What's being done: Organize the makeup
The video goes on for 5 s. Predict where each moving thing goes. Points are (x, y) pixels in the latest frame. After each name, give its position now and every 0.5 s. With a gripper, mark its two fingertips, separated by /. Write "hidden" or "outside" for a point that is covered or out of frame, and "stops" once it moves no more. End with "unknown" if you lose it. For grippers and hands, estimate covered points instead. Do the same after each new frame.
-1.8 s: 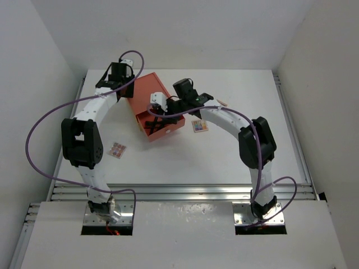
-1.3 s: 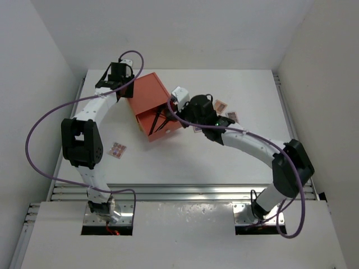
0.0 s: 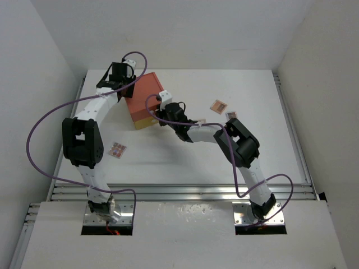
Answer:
yellow drawer: (148, 112) (148, 112) (148, 112) (148, 111) (155, 120) (163, 129) stops
robot's left gripper: (121, 91)/(130, 93) (124, 90)/(132, 92) (125, 90)/(133, 92) (125, 89)/(133, 91) (127, 89)/(135, 91) (126, 88)/(135, 91) (117, 81)/(135, 89) (110, 127)/(109, 146) (121, 142)/(113, 157) (123, 141)/(114, 154) (126, 148)/(121, 159)
robot's right gripper: (157, 114)/(157, 113) (153, 124)/(162, 120) (152, 121)/(160, 119) (154, 119)/(156, 118) (162, 129)/(164, 128) (166, 145)/(174, 140) (167, 154)/(181, 141) (189, 158)/(199, 141) (196, 151)/(207, 137) (197, 147)/(209, 133) (201, 146)/(213, 131)

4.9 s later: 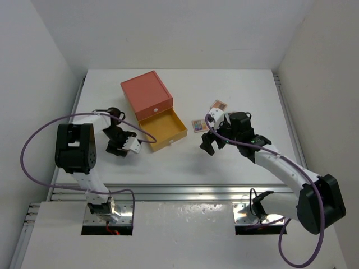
round-pan eyeshadow palette: hidden (126, 143) (158, 123) (164, 127) (161, 132) stops
square peach eyeshadow palette: (219, 106) (219, 106) (219, 106) (219, 106) (219, 106) (219, 106) (218, 107) (221, 109) (180, 113) (164, 120) (162, 121)
robot's left gripper: (126, 146)/(119, 157) (125, 142)/(125, 154) (153, 121)/(160, 130) (159, 124)/(168, 131) (155, 127)/(166, 137) (157, 124)/(168, 135) (160, 101)/(172, 112) (135, 76)/(150, 84) (131, 81)/(146, 88) stops
robot's right gripper: (200, 145)/(212, 131) (201, 135)/(215, 125) (210, 117)/(227, 112) (226, 116)/(243, 115) (215, 108)/(230, 103) (214, 110)/(226, 103) (215, 114)/(222, 108) (216, 115)/(225, 110) (177, 110)/(187, 104) (161, 125)/(172, 121) (157, 124)/(170, 119)

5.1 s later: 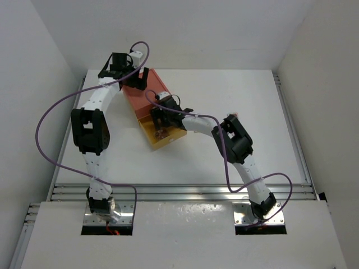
multicolour eyeshadow palette: (200, 126) (200, 126) (200, 126) (200, 125) (197, 123) (160, 120) (157, 131) stops
long brown eyeshadow palette: (235, 124) (235, 124) (235, 124) (235, 124) (235, 124) (235, 124) (235, 124) (235, 124) (235, 124) (234, 124) (227, 120)
robot's right gripper: (156, 125)/(170, 119) (170, 113)/(187, 106) (191, 130)/(207, 126) (194, 127)/(205, 124) (197, 126)/(209, 121) (155, 122)/(165, 113) (154, 134)/(164, 127) (153, 129)/(166, 119) (217, 106)/(235, 102) (227, 128)/(242, 127) (230, 128)/(239, 126)

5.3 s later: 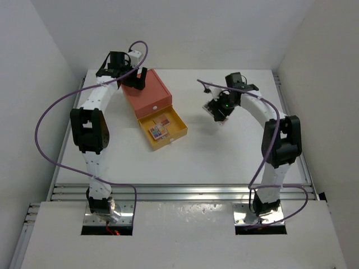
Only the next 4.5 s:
yellow drawer: (163, 128) (163, 128) (164, 127) (164, 127) (164, 127) (156, 117) (151, 108) stops
round-pan eyeshadow palette: (161, 134) (161, 134) (162, 134) (163, 134) (163, 134) (155, 124) hidden hidden hidden hidden
multicolour eyeshadow palette: (158, 132) (158, 132) (159, 132) (159, 132) (159, 132) (152, 123) hidden hidden hidden hidden
long brown eyeshadow palette: (215, 114) (160, 113) (160, 127) (165, 124) (168, 122) (161, 114) hidden hidden hidden hidden
robot's left gripper: (130, 80)/(144, 86) (130, 80)/(144, 86) (130, 80)/(144, 86) (130, 80)/(144, 86) (131, 79)/(145, 85) (131, 79)/(145, 85) (131, 78)/(145, 84) (130, 78)/(144, 84) (109, 63)/(128, 69) (96, 105)/(115, 109)
robot's right gripper: (215, 120)/(220, 113) (168, 118)/(166, 108) (169, 129)/(167, 118) (162, 122)/(163, 108) (179, 139)/(179, 139) (168, 129)/(168, 128) (162, 113)/(162, 113) (182, 122)/(183, 122) (241, 132)/(262, 134) (255, 145)/(276, 152)

